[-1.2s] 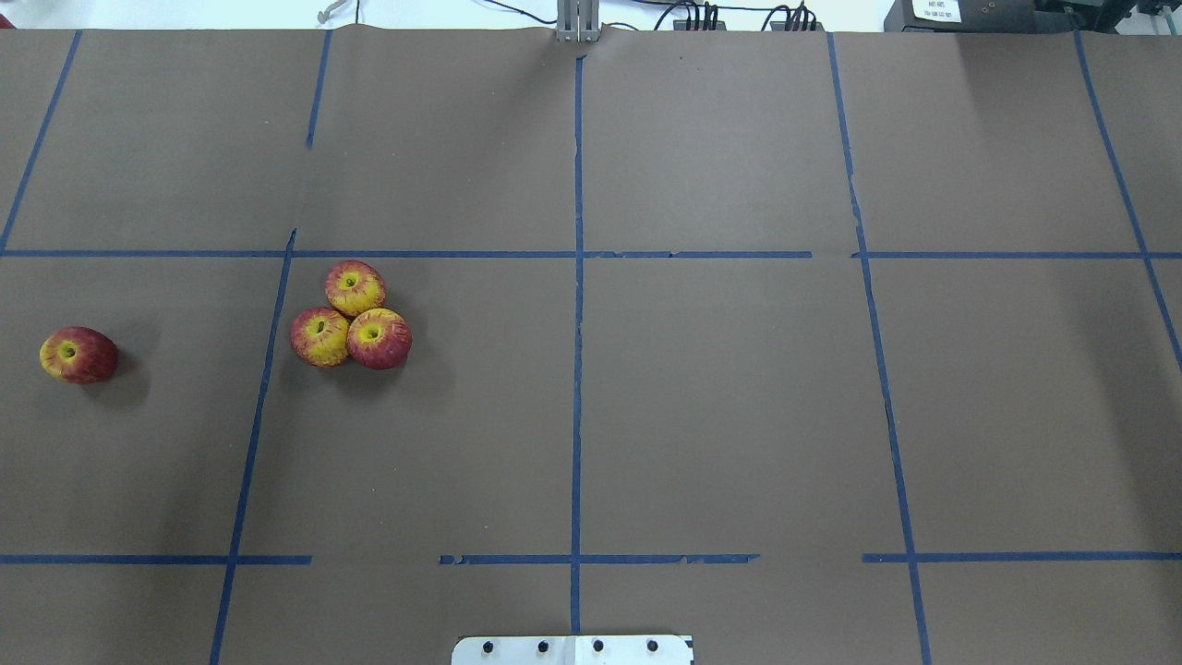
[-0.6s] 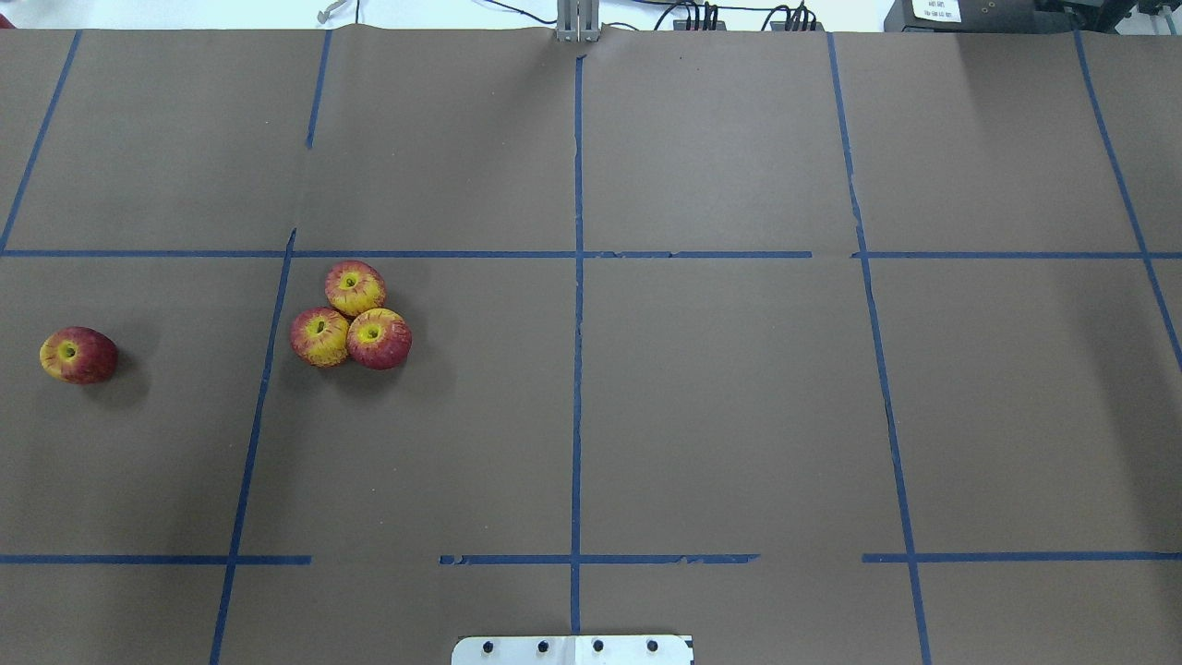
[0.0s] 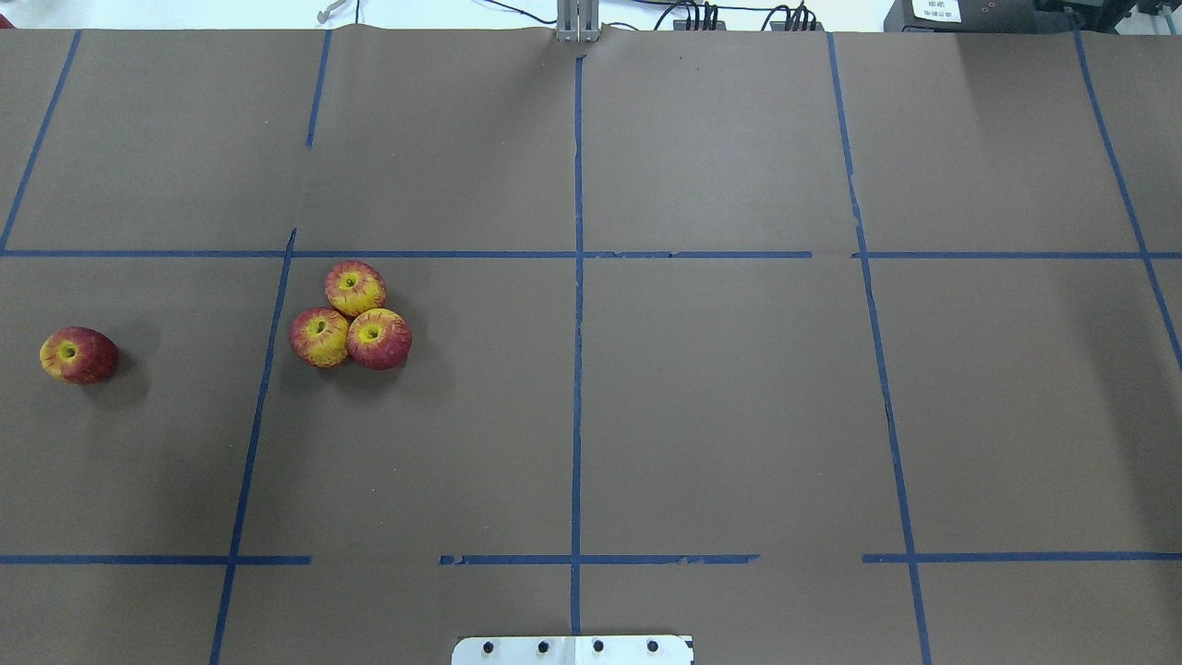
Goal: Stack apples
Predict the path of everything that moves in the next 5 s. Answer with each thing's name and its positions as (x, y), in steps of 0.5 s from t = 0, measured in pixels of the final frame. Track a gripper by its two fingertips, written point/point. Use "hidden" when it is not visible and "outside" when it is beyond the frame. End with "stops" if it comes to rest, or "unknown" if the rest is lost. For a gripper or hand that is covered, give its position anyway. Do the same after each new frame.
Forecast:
red-yellow apple: (79, 355) (79, 355) (79, 355) (79, 355) (117, 328) (176, 312) (286, 323) (329, 321) (332, 310) (337, 300) (337, 301)
robot's left gripper: outside (8, 328)/(76, 334) (22, 338)/(93, 345) (44, 348)/(114, 356) (72, 336)/(124, 344) (165, 292)/(220, 294) (288, 319)/(342, 315) (313, 327)/(366, 323) (310, 308)/(364, 304) (315, 299)/(368, 295) (306, 296)/(377, 291)

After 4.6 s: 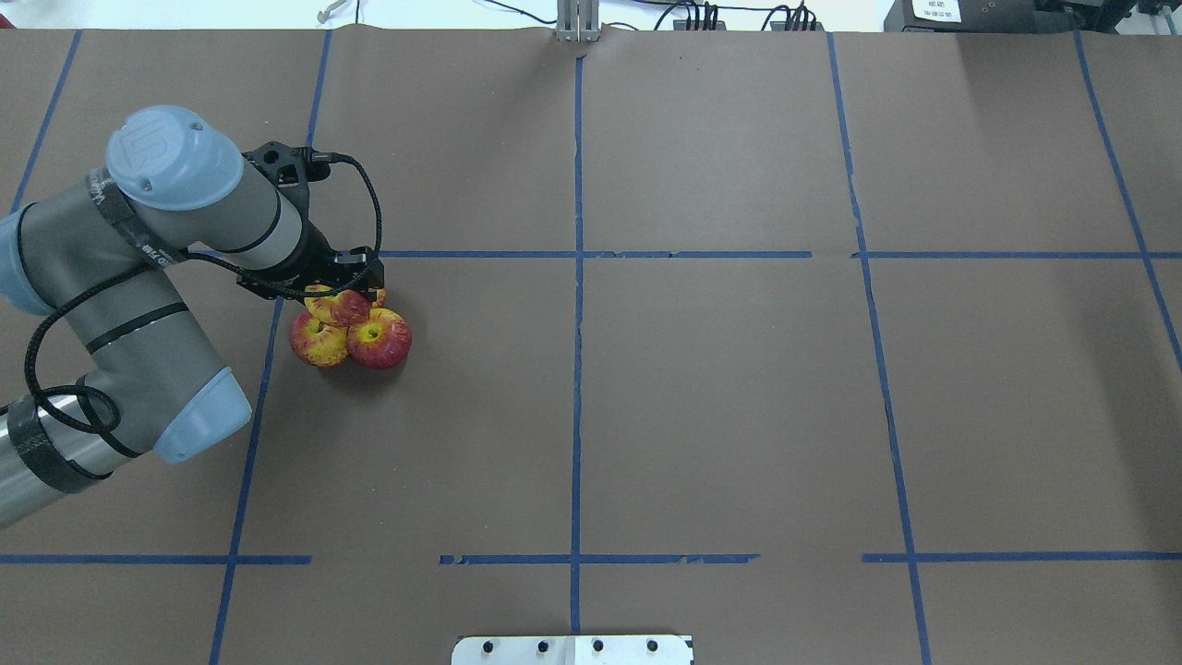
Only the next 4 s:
robot's left gripper: (315, 299)/(369, 295) (306, 296)/(377, 290) (257, 240)/(333, 233) (69, 186)/(151, 198) outside outside outside outside outside

